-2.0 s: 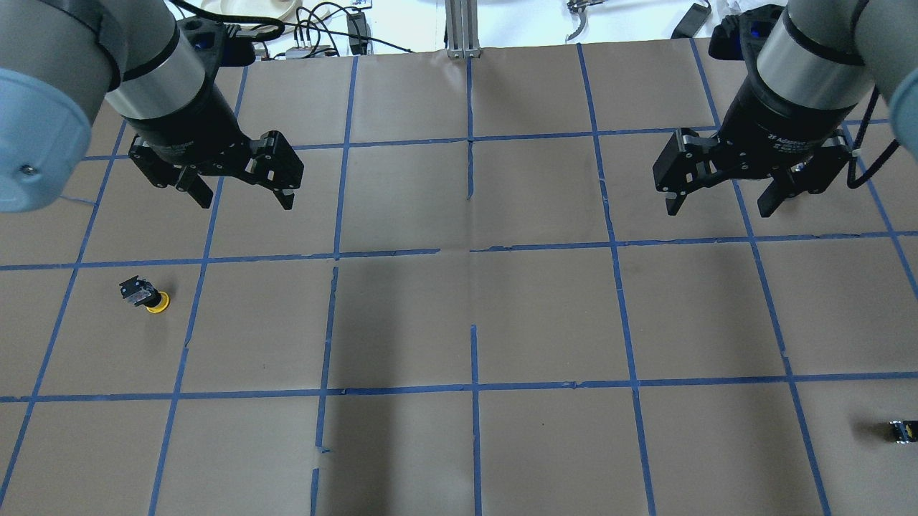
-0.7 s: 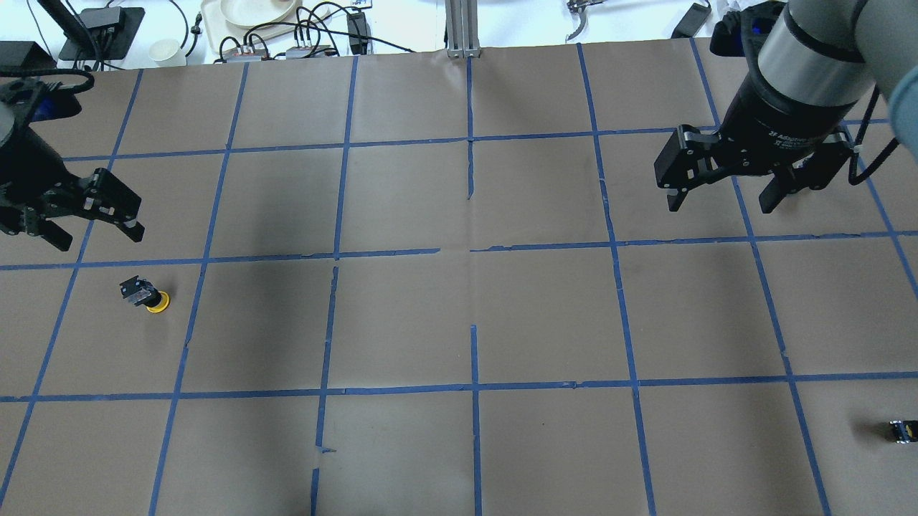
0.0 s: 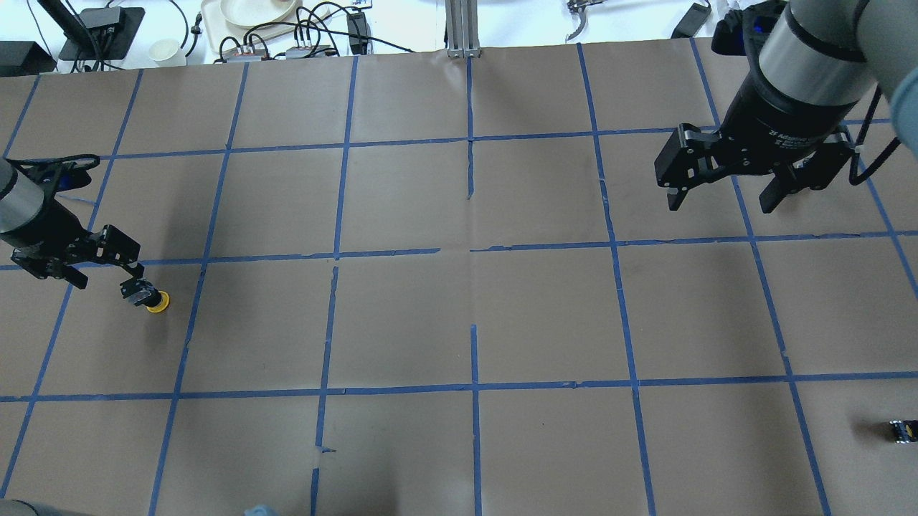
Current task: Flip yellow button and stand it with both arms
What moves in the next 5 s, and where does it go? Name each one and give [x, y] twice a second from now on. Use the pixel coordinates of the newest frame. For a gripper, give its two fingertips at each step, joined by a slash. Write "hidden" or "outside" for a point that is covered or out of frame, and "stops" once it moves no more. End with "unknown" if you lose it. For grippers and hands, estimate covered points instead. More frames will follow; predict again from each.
yellow push button: [145, 295] [145, 295] [150, 305] [252, 275] [357, 244] [460, 213] [536, 186] [579, 163] [609, 140] [624, 130] [620, 119]
robot's left gripper: [95, 289]/[147, 279] [107, 290]/[152, 282] [129, 298]/[151, 294] [207, 283]/[222, 274] [318, 260]/[326, 245] [445, 224]/[446, 204] [531, 193]/[526, 173] [567, 175]/[558, 157] [598, 153]/[590, 134] [608, 141]/[600, 121] [607, 134]/[597, 114]
robot's right gripper: [675, 205]/[762, 206] [675, 206]/[762, 207] [675, 208]/[761, 209] [676, 206]/[762, 207] [679, 187]/[759, 205] [642, 142]/[706, 190] [636, 100]/[684, 167] [619, 67]/[653, 149] [610, 68]/[641, 152] [624, 66]/[658, 151] [633, 66]/[670, 154]

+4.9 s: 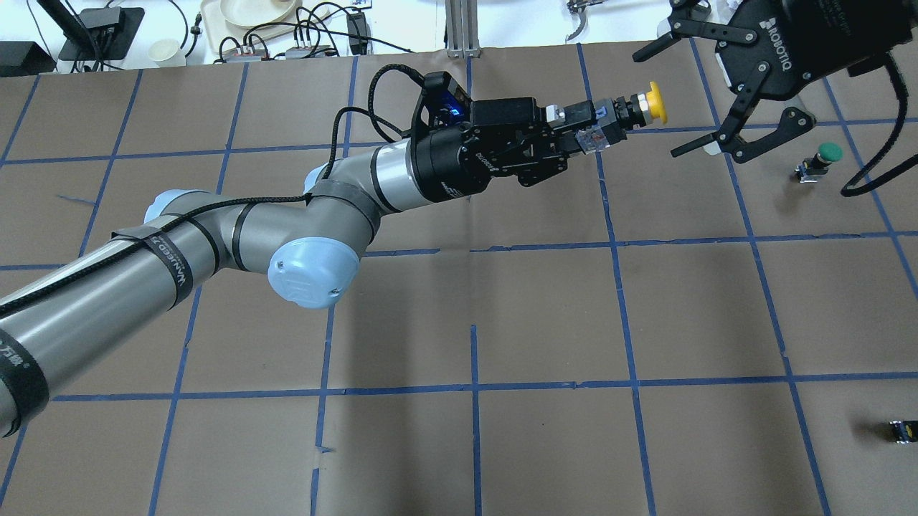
yellow push button: [620, 119] [620, 119] [619, 121] [618, 122] [621, 119] [673, 124] [757, 169] [804, 200] [843, 227] [874, 248] [877, 253]
robot's left gripper: [607, 134]/[597, 114] [607, 134]/[597, 114] [607, 135]/[597, 115] [607, 139]/[595, 113] [576, 149]/[575, 92] [517, 111]/[554, 55] [413, 125]/[476, 86] [286, 166]/[358, 156] [238, 184]/[312, 182] [225, 159]/[298, 154] [228, 150]/[301, 145]
robot's right gripper: [633, 66]/[670, 153] [633, 71]/[669, 157] [632, 100]/[648, 140] [632, 100]/[648, 139] [634, 99]/[650, 138] [683, 100]/[703, 137] [768, 142]/[795, 167] [808, 173]/[838, 192] [844, 202]/[874, 212] [883, 227]/[905, 220] [889, 240]/[901, 222]

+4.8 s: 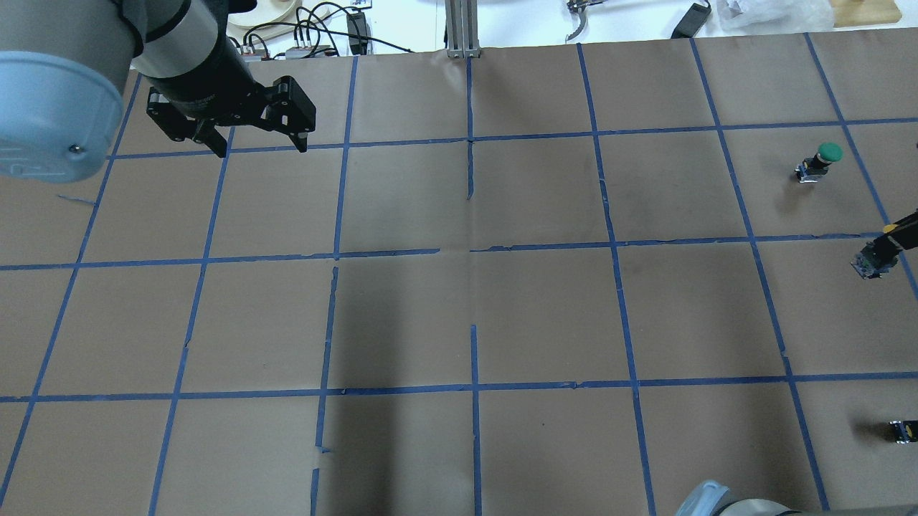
yellow push button: [879, 252] [873, 254] [870, 258] [870, 264] [872, 273] [864, 280] stops
robot's right gripper: [889, 236]/[905, 222] [884, 243]/[891, 223] [886, 254]/[888, 232] [883, 256]/[880, 232] [888, 267]/[883, 243] [882, 276]/[876, 246] [897, 282]/[892, 230] [892, 264]/[908, 218] [815, 235]/[849, 196] [733, 195]/[787, 171] [650, 185]/[722, 179]

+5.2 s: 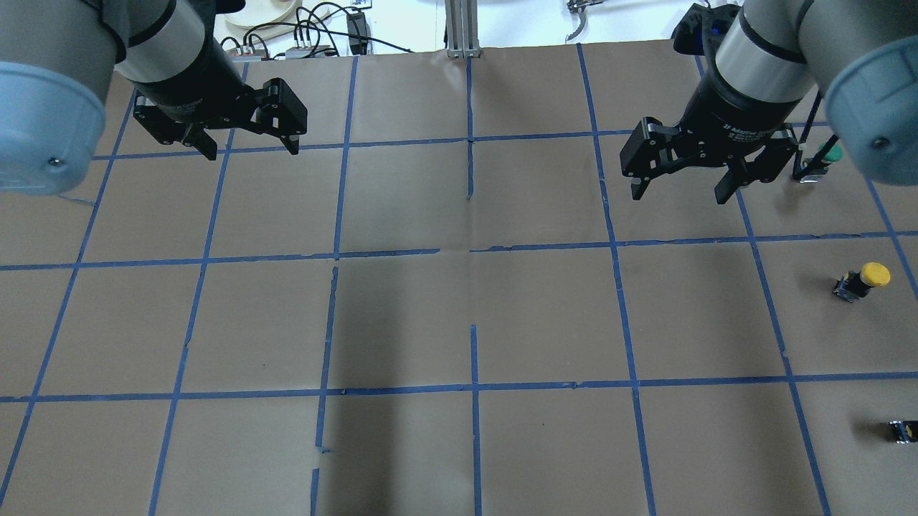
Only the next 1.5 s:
robot's right gripper: [639, 193]/[717, 194] [664, 213]/[749, 217] stops

